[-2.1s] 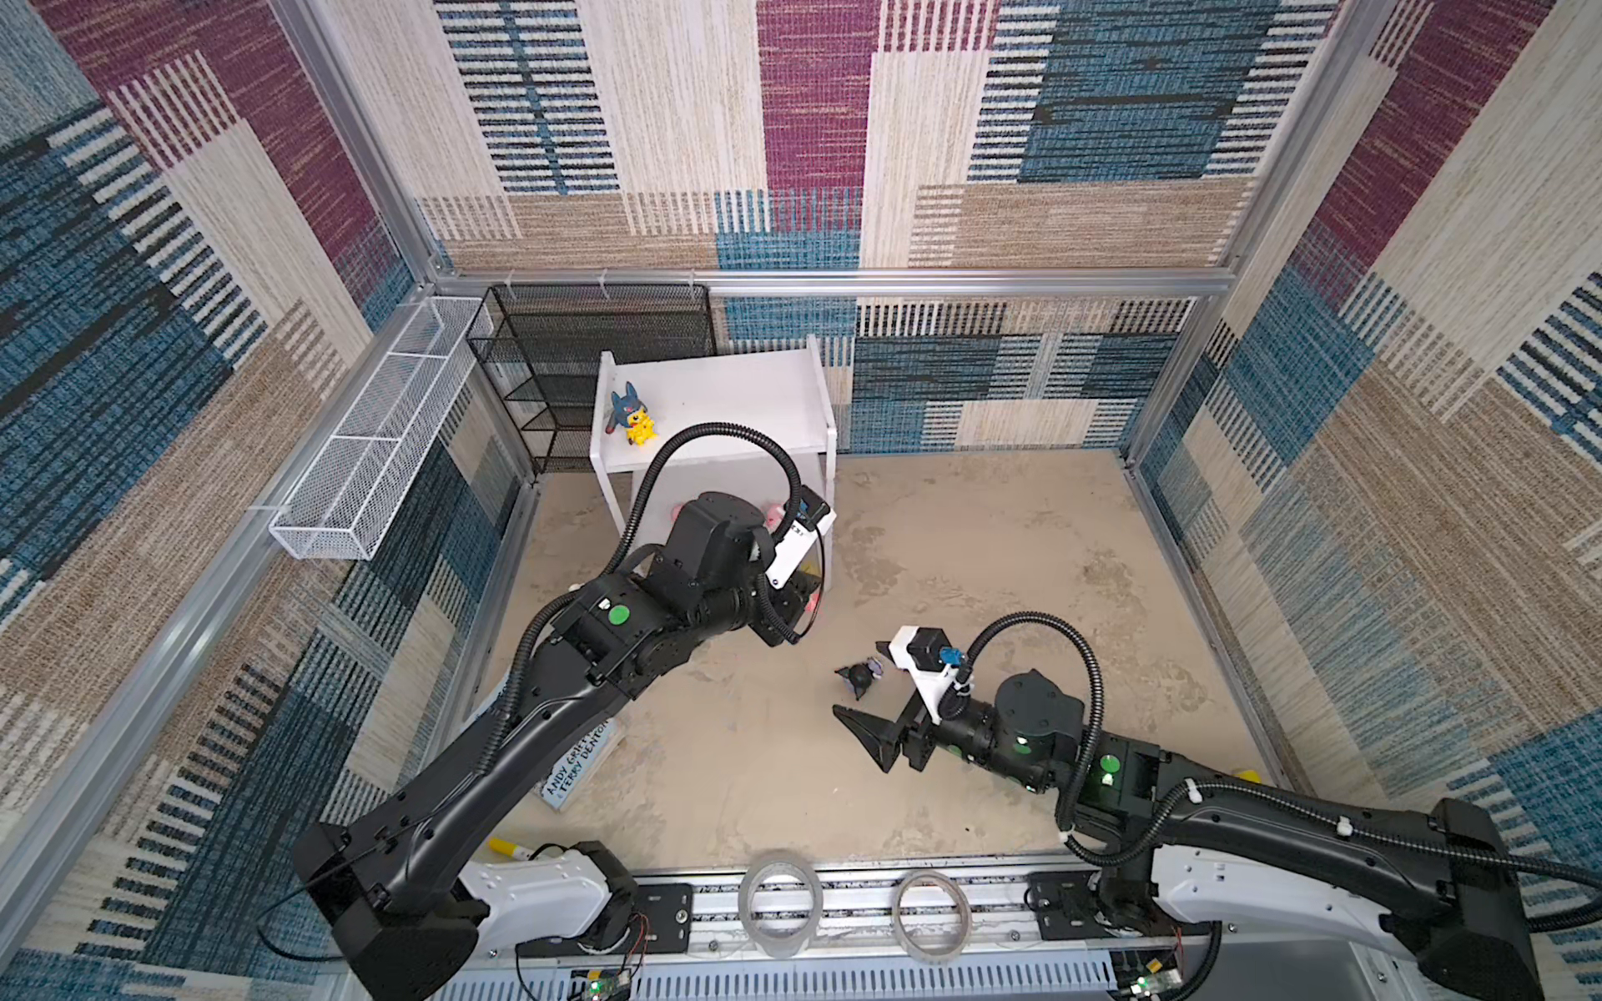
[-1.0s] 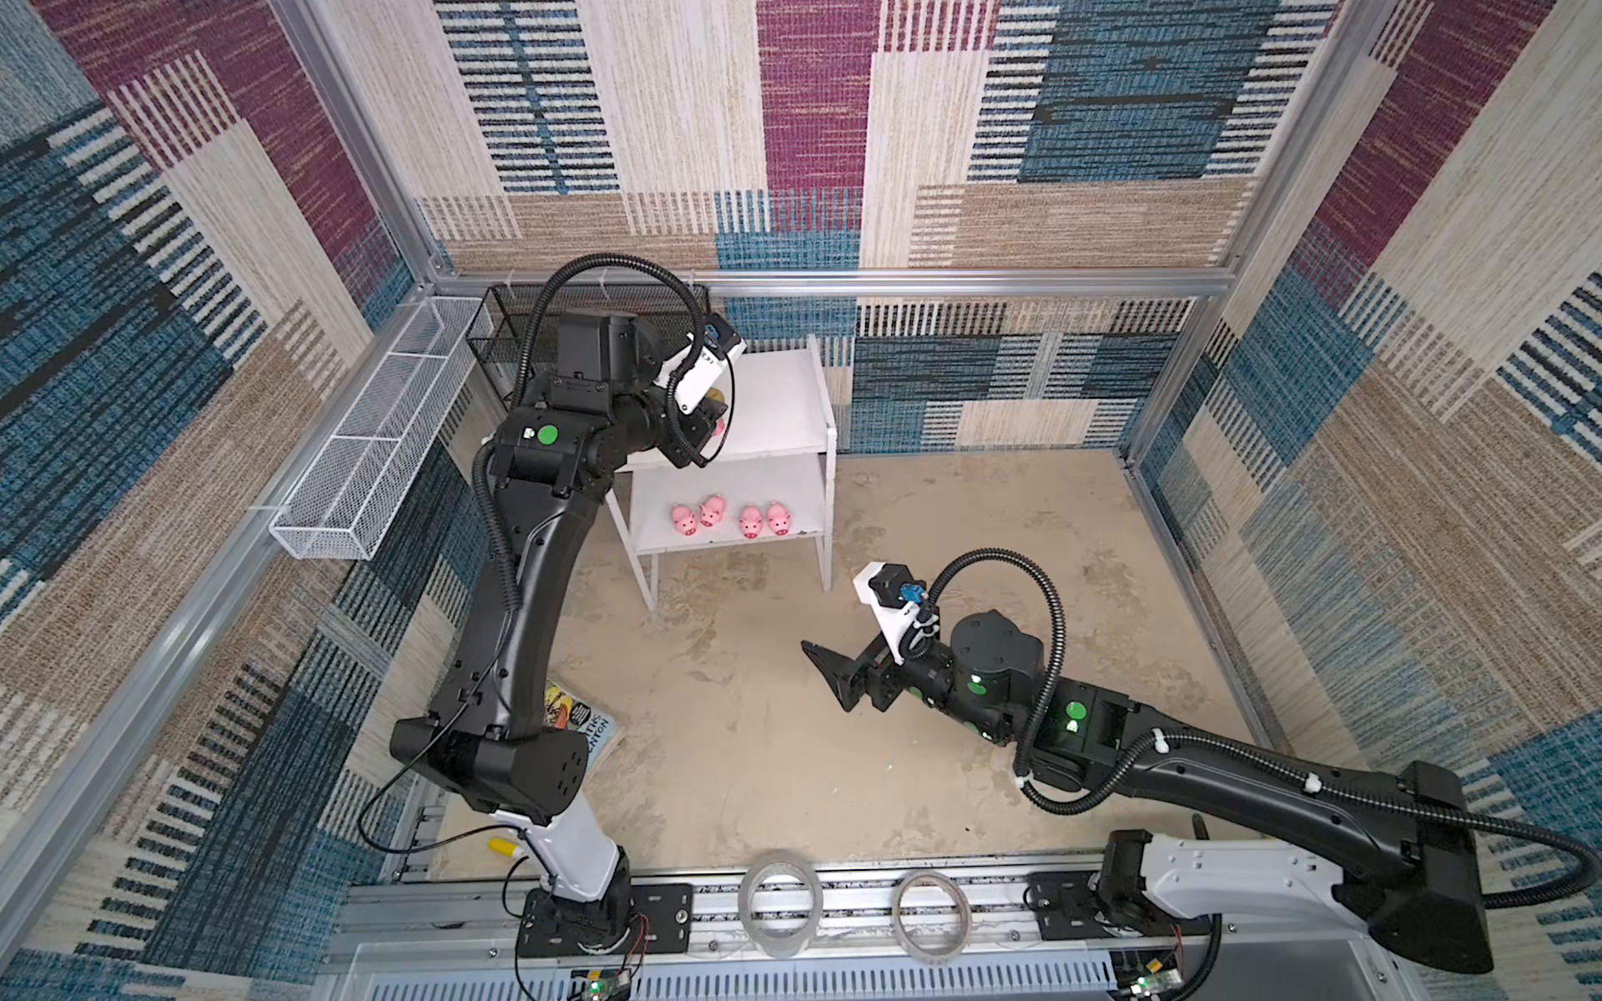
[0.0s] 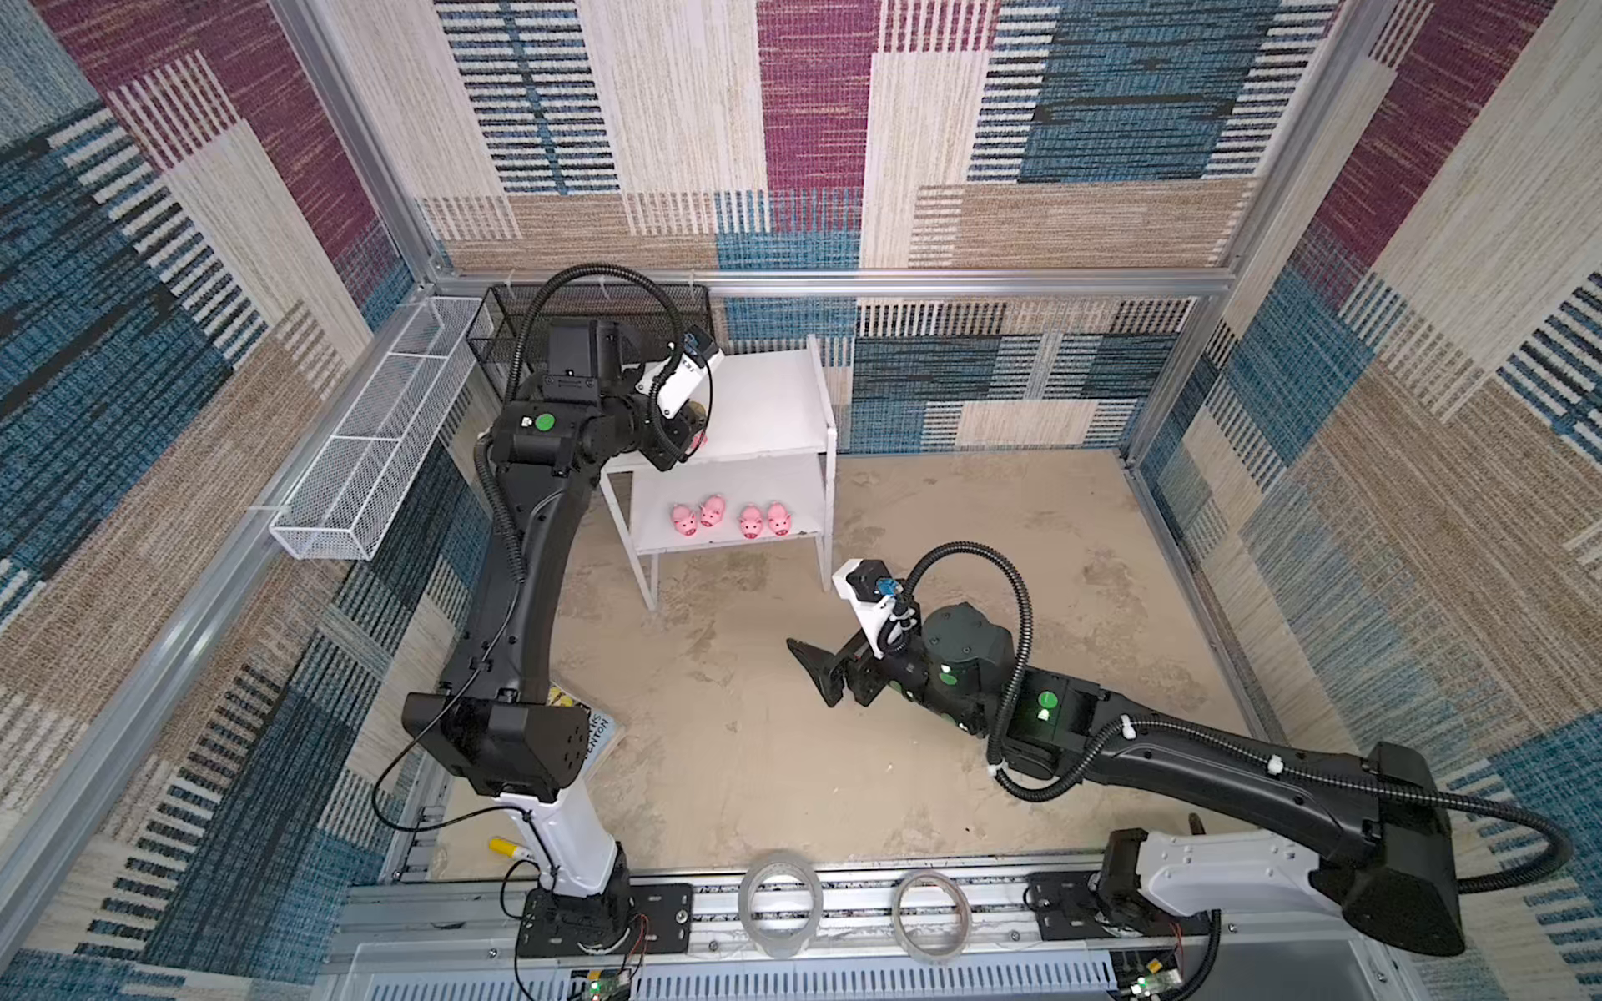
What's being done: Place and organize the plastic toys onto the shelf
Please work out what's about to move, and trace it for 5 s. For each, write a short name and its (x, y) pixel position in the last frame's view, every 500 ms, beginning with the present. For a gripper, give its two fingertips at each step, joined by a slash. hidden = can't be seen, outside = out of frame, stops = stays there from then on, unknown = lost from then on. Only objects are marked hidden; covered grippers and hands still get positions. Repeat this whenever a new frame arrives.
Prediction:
robot's left gripper: (687, 405)/(704, 422) (683, 398)/(708, 421) (677, 384)/(712, 418) (688, 382)/(747, 436) (756, 536)/(808, 585) (808, 659)/(845, 687) (819, 674)/(853, 695) (746, 643)/(792, 663) (726, 644)/(776, 666) (720, 641)/(770, 664) (737, 662)/(782, 698)
robot's right gripper: (790, 641)/(845, 588) (789, 641)/(845, 589) (789, 641)/(844, 589) (800, 635)/(858, 592) (850, 671)/(907, 638) (896, 691)/(944, 679) (878, 683)/(909, 668) (852, 697)/(885, 674) (848, 690)/(884, 659) (853, 693)/(876, 651) (846, 680)/(860, 644)

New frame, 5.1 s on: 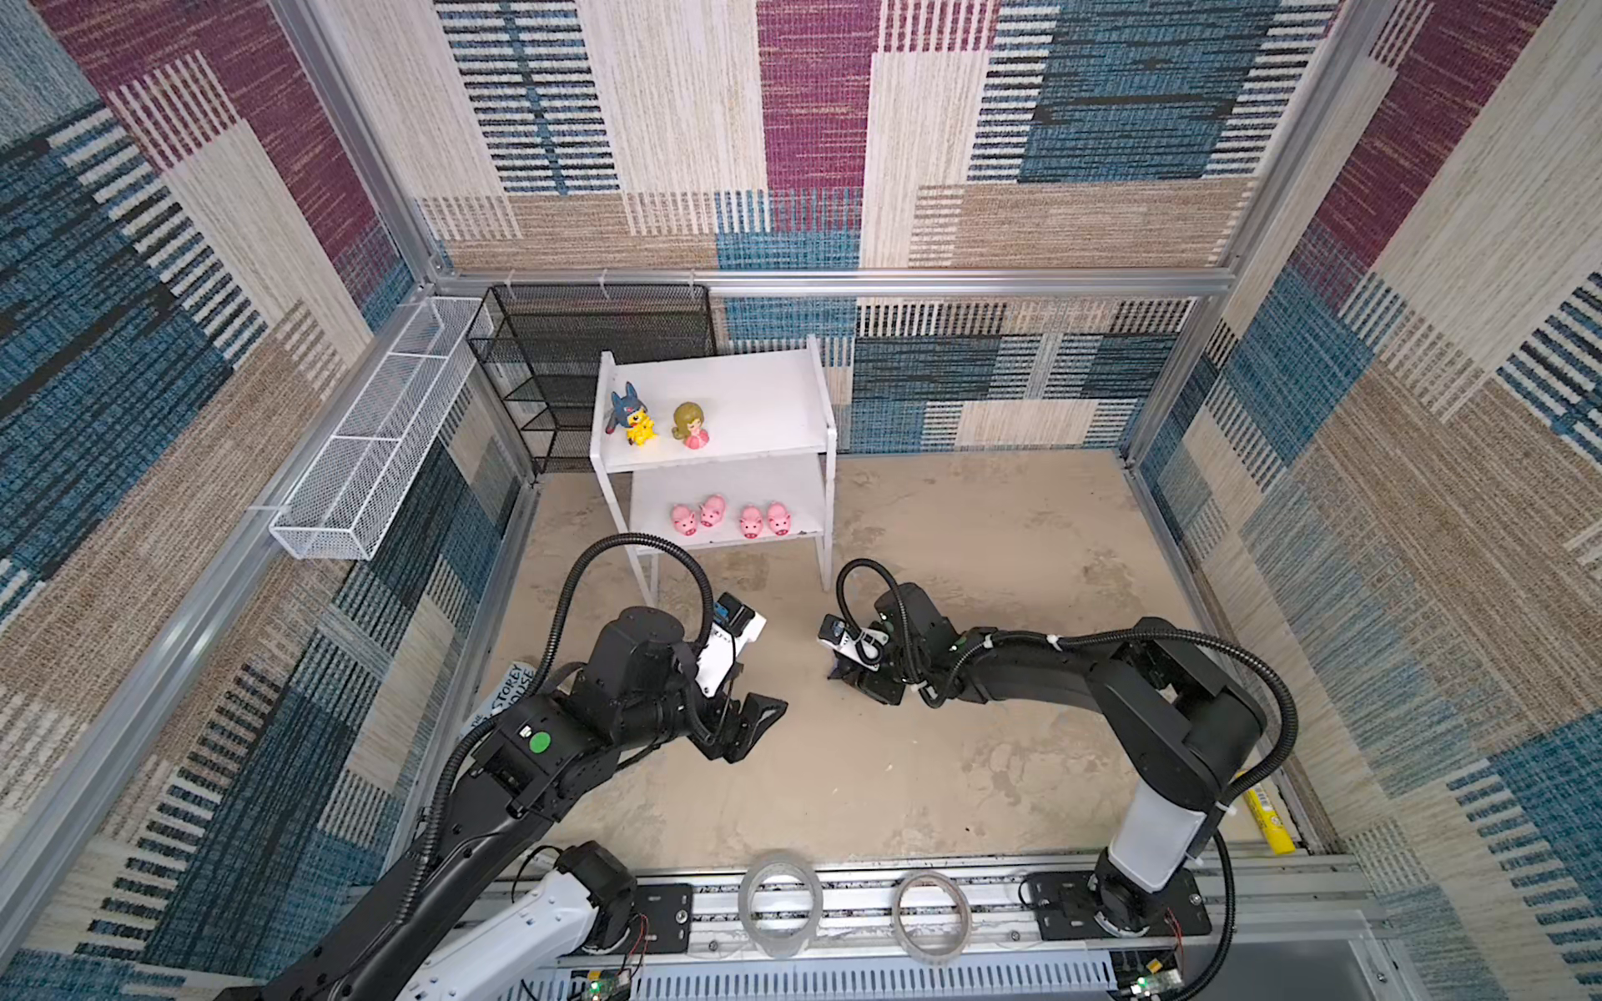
black-eared purple Kuromi figure: (849, 663) (844, 658) (831, 716) (852, 734) (866, 740) (874, 746) hidden hidden (860, 738) (845, 735) (838, 733)
robot's left gripper: (741, 670)/(784, 707) (745, 672)/(786, 713) (768, 679)/(792, 748) (825, 712)/(826, 790) (841, 710)/(839, 788) (865, 719)/(860, 786) (872, 731)/(867, 776) (872, 740)/(868, 768) (836, 721)/(836, 750) (825, 727)/(827, 755) (822, 722)/(824, 751)
robot's right gripper: (846, 680)/(858, 647) (841, 671)/(849, 649) (842, 729)/(837, 708) (865, 751)/(857, 730) (873, 759)/(860, 740) (879, 767)/(864, 748) (879, 766)/(863, 748) (880, 768)/(863, 750) (864, 776)/(855, 719) (828, 761)/(830, 718) (822, 758)/(823, 734)

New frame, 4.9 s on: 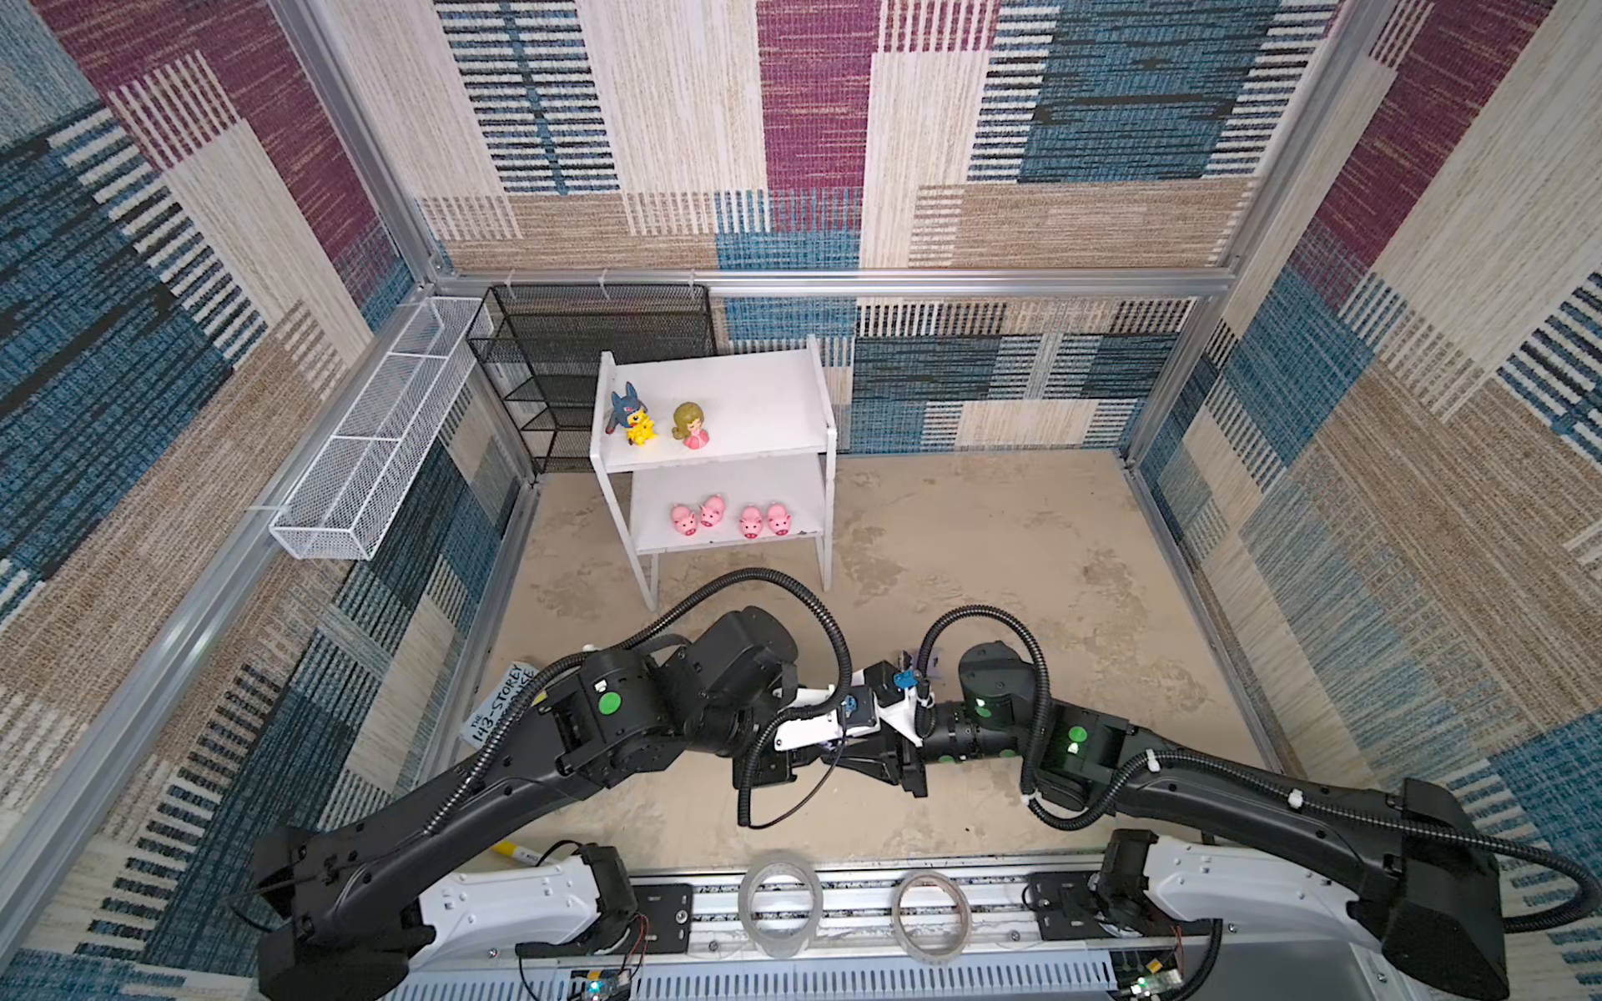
black-eared purple Kuromi figure: (841, 733) (826, 733) (838, 721) (841, 696) (812, 566) (784, 435) (769, 468) (761, 514) (768, 576) (778, 637) (801, 692)
robot's left gripper: (823, 724)/(825, 752) (813, 693)/(825, 760) (845, 707)/(850, 743) (846, 677)/(852, 707) (808, 506)/(821, 529) (775, 427)/(789, 447) (767, 423)/(781, 443) (755, 530)/(767, 555) (769, 595)/(776, 622) (779, 612)/(786, 639) (749, 611)/(785, 675)
robot's right gripper: (822, 758)/(823, 734) (828, 757)/(827, 733) (833, 753)/(831, 730) (837, 762)/(836, 710) (856, 770)/(859, 705) (865, 769)/(871, 703) (862, 764)/(869, 699) (818, 638)/(828, 577) (780, 668)/(775, 613) (761, 659)/(759, 639) (803, 727)/(804, 711)

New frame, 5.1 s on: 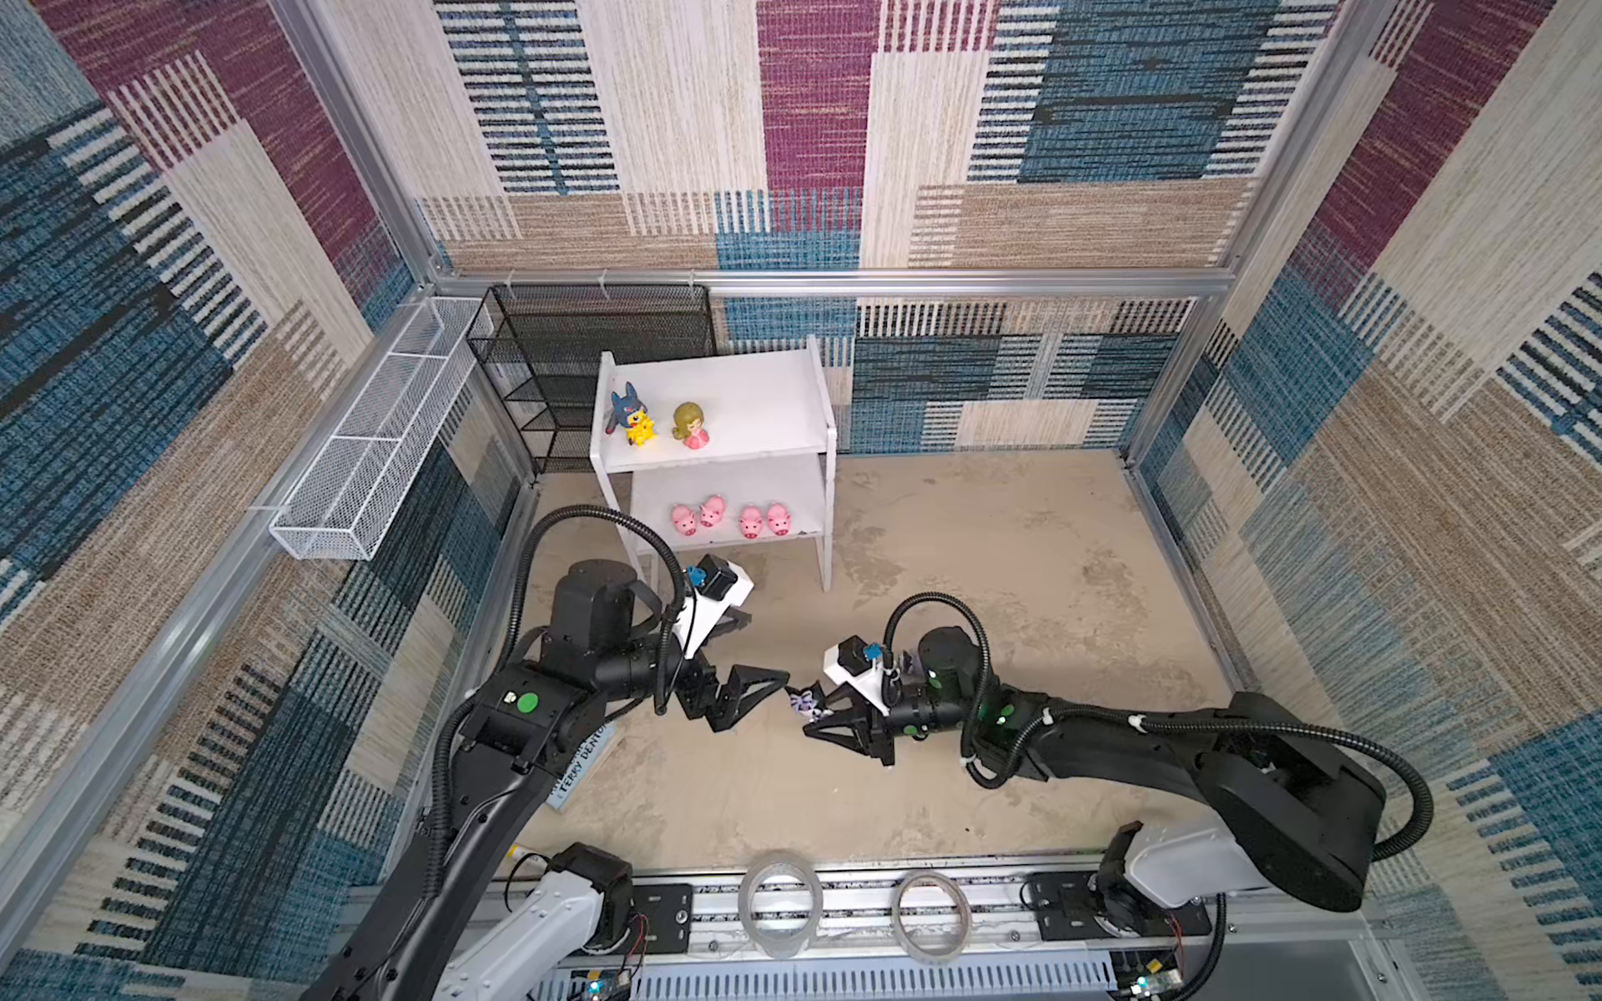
black-eared purple Kuromi figure: (806, 703) (811, 688) (816, 688) (815, 704) (819, 742) (804, 777) (763, 804) (738, 821) (737, 821) (732, 813) (746, 767)
robot's left gripper: (748, 621)/(786, 678) (770, 657)/(799, 700) (815, 676)/(827, 715) (821, 673)/(829, 702) (810, 678)/(818, 704) (806, 677)/(816, 702) (719, 694)/(777, 712) (648, 702)/(718, 691) (632, 700)/(703, 688) (621, 697)/(693, 684) (624, 686)/(697, 680)
robot's right gripper: (804, 730)/(806, 715) (802, 717)/(800, 700) (804, 723)/(800, 705) (801, 726)/(796, 709) (831, 719)/(821, 673) (821, 714)/(817, 674) (829, 767)/(839, 727) (776, 813)/(779, 783) (762, 834)/(761, 811) (755, 830)/(755, 824) (759, 787)/(759, 785)

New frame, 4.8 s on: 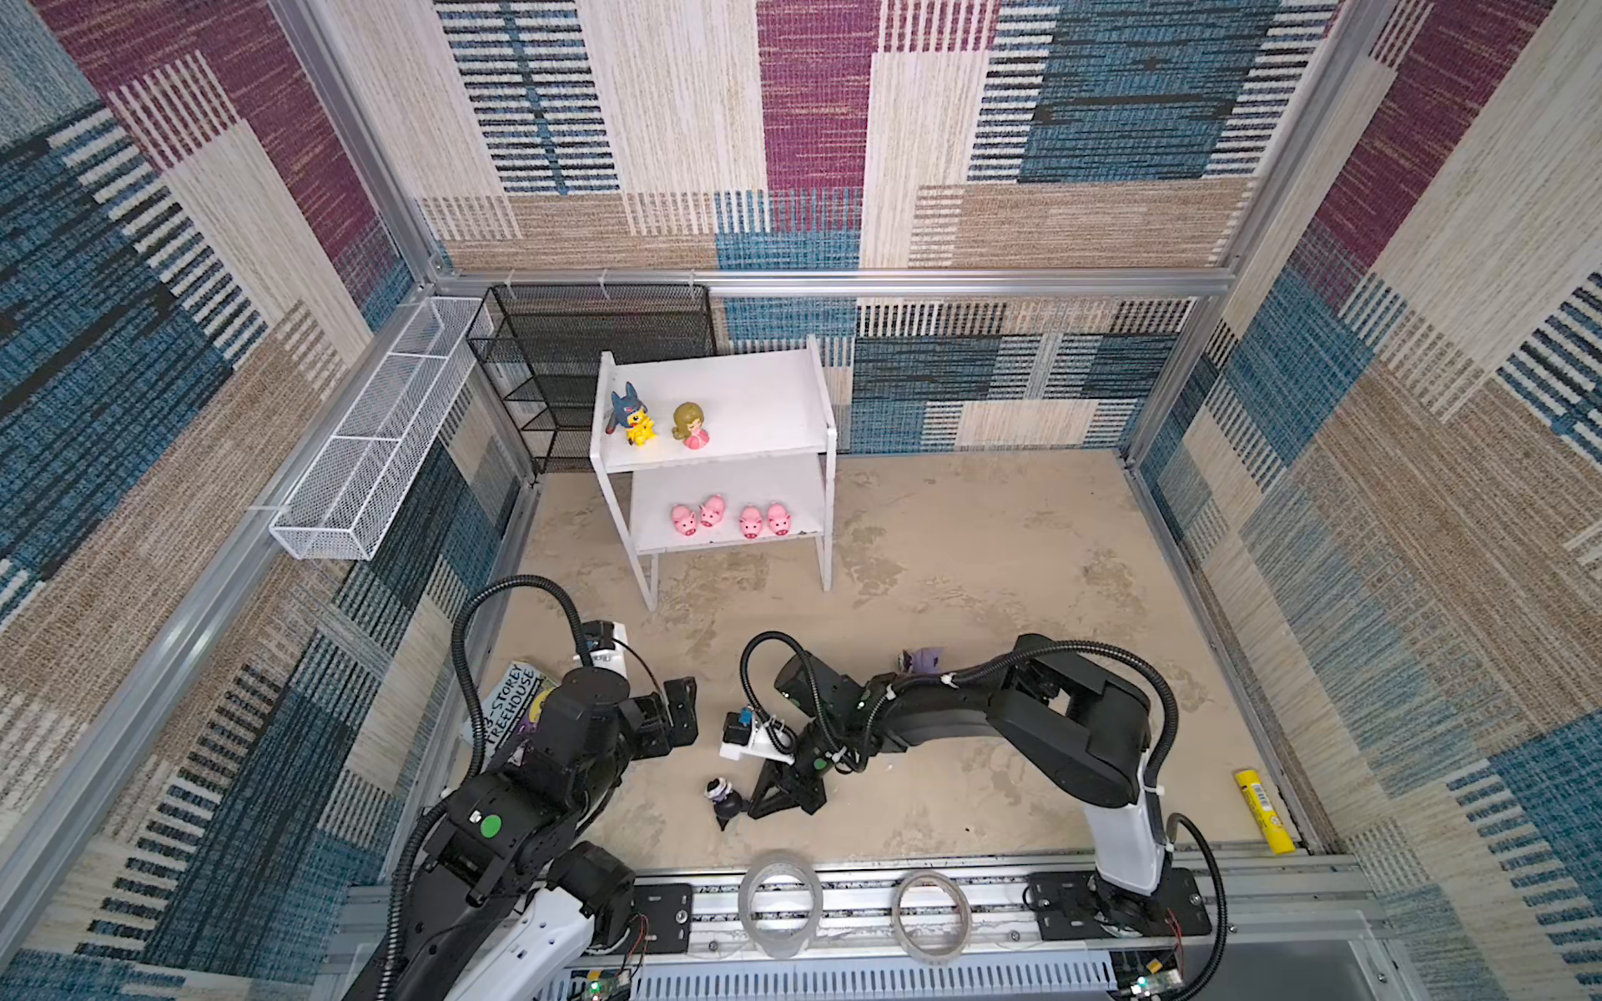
black-eared purple Kuromi figure: (726, 801) (776, 716) (821, 683) (819, 664) (818, 651) (810, 648) (804, 650) (804, 653) (798, 653) (792, 653) (783, 613)
robot's left gripper: (621, 695)/(693, 683) (666, 685)/(734, 691) (761, 677)/(809, 675) (788, 672)/(820, 664) (808, 669)/(818, 666) (795, 665)/(802, 664) (791, 664)/(795, 669) (792, 670)/(795, 679) (791, 671)/(794, 680) (786, 672)/(789, 681) (772, 656)/(788, 693)
robot's right gripper: (752, 813)/(751, 811) (796, 736)/(797, 733) (834, 688)/(835, 685) (840, 669)/(842, 667) (837, 663)/(839, 661) (829, 658)/(873, 615) (834, 642)/(854, 610) (837, 649)/(835, 641) (828, 653)/(823, 646) (816, 656)/(815, 654) (811, 623)/(811, 622)

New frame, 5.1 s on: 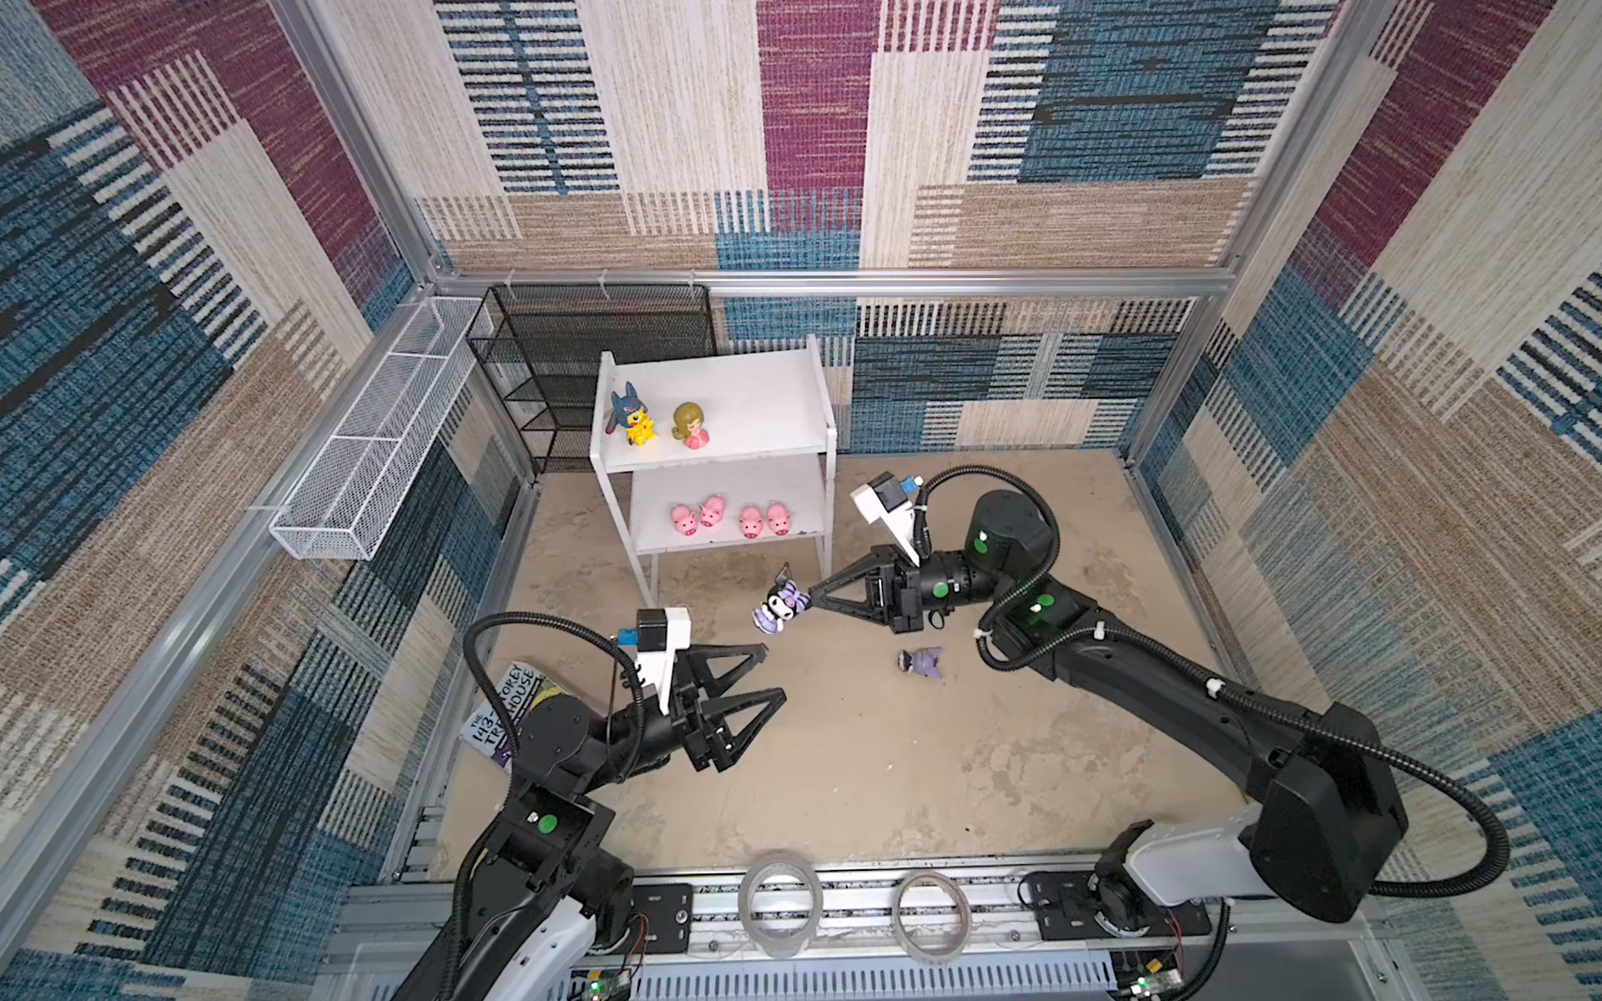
black-eared purple Kuromi figure: (781, 603) (763, 465) (756, 452) (770, 597) (776, 666) (776, 678) (774, 679) (770, 675) (756, 666) (741, 567) (724, 461)
robot's left gripper: (763, 650)/(783, 692) (726, 637)/(766, 684) (721, 636)/(764, 685) (742, 625)/(777, 689) (781, 659)/(792, 706) (785, 676)/(790, 699) (790, 669)/(794, 694) (785, 666)/(789, 691) (782, 661)/(787, 686) (747, 647)/(773, 716) (682, 611)/(743, 668)
robot's right gripper: (812, 597)/(811, 596) (779, 431)/(780, 430) (779, 434)/(781, 432) (800, 596)/(799, 594) (794, 655)/(793, 652) (810, 675)/(799, 644) (813, 669)/(800, 630) (791, 660)/(785, 646) (782, 654)/(781, 650) (769, 543)/(769, 540) (737, 441)/(738, 438)

